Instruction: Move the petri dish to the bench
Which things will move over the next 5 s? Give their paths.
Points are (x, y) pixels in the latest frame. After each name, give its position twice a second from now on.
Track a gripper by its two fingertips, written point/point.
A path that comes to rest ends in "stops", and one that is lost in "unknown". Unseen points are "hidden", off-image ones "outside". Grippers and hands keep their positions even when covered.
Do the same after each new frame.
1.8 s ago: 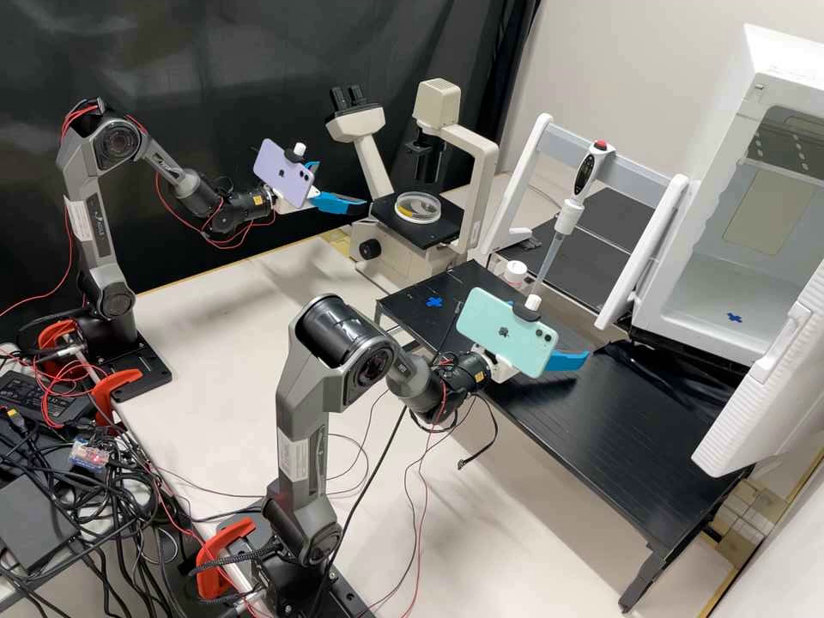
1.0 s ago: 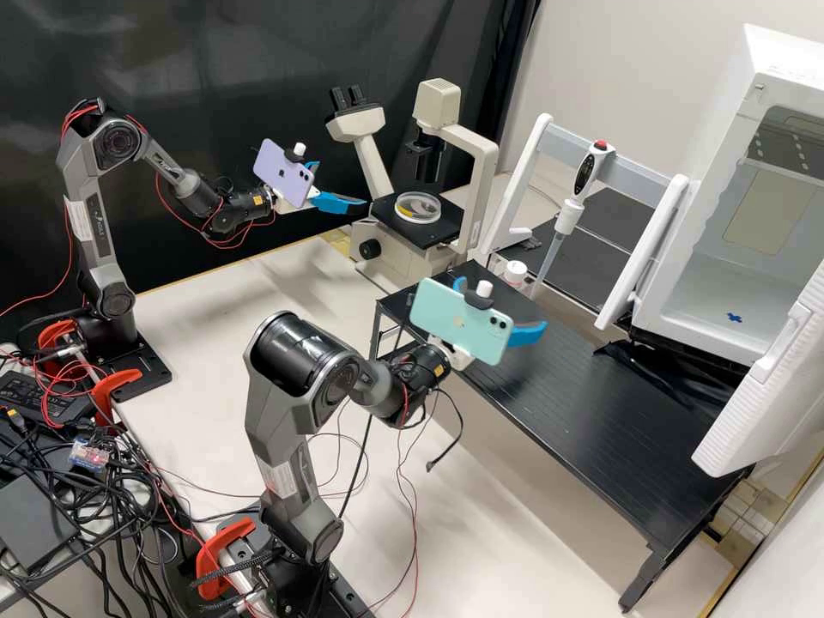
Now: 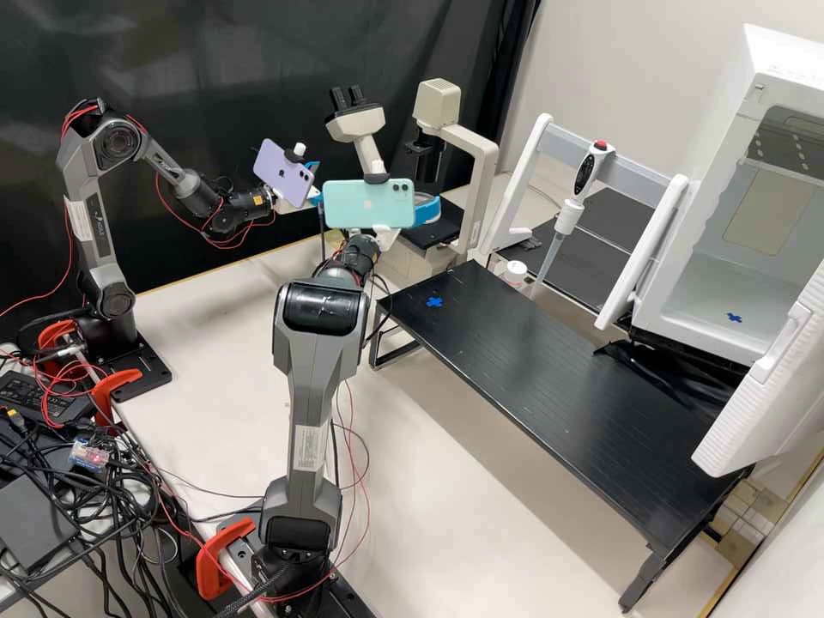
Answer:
robot's right gripper: (442, 201)/(362, 195) (462, 199)/(388, 180) (456, 216)/(385, 199) (432, 216)/(392, 204) (425, 211)/(385, 199) (437, 215)/(367, 195) (447, 204)/(377, 187) (444, 206)/(376, 189) (431, 198)/(392, 188) (442, 198)/(374, 179) (440, 207)/(373, 190)

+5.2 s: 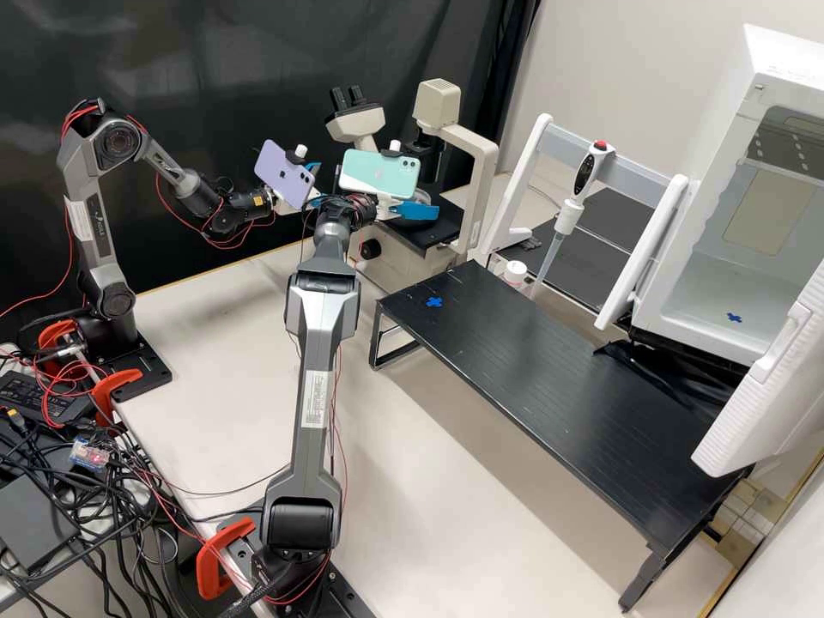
robot's right gripper: (440, 207)/(374, 189) (442, 210)/(376, 192) (430, 206)/(392, 196) (428, 203)/(389, 194) (425, 204)/(386, 195) (422, 203)/(382, 195) (419, 213)/(379, 205) (453, 223)/(385, 205) stops

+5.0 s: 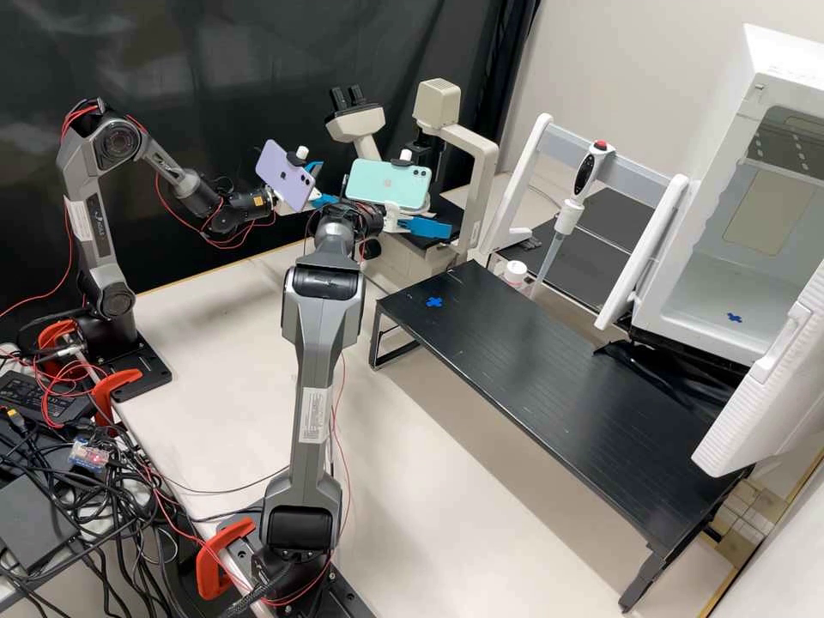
robot's right gripper: (453, 224)/(384, 207) (449, 219)/(379, 201) (448, 219)/(378, 201) (449, 215)/(380, 191) (453, 215)/(383, 194) (456, 230)/(381, 197) (432, 180)/(353, 166) (427, 206)/(355, 185) (424, 222)/(354, 194) (416, 214)/(344, 182) (390, 208)/(305, 167)

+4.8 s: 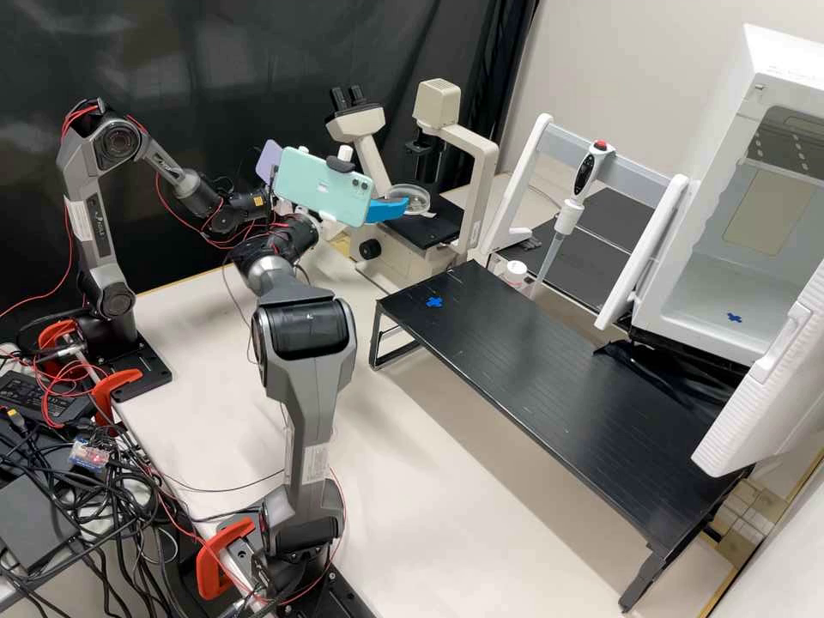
robot's right gripper: (406, 203)/(329, 163) (406, 232)/(313, 191) (419, 262)/(320, 232) (477, 307)/(401, 275) (515, 334)/(446, 278) (560, 327)/(493, 256) (565, 330)/(497, 259) (558, 330)/(488, 265) (504, 257)/(422, 235) (447, 212)/(365, 206) (448, 203)/(373, 192)

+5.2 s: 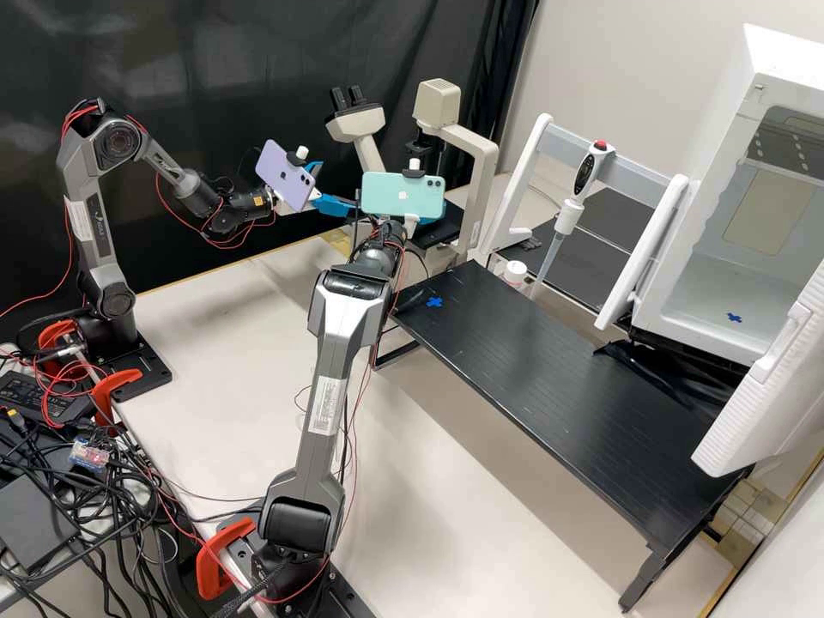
robot's right gripper: (450, 204)/(377, 191) (436, 200)/(395, 192) (436, 201)/(395, 193) (439, 203)/(398, 193) (442, 206)/(401, 196) (441, 216)/(400, 207) (442, 210)/(399, 203) (446, 209)/(402, 201) (453, 235)/(408, 226) (466, 278)/(419, 264) (472, 308)/(391, 283)

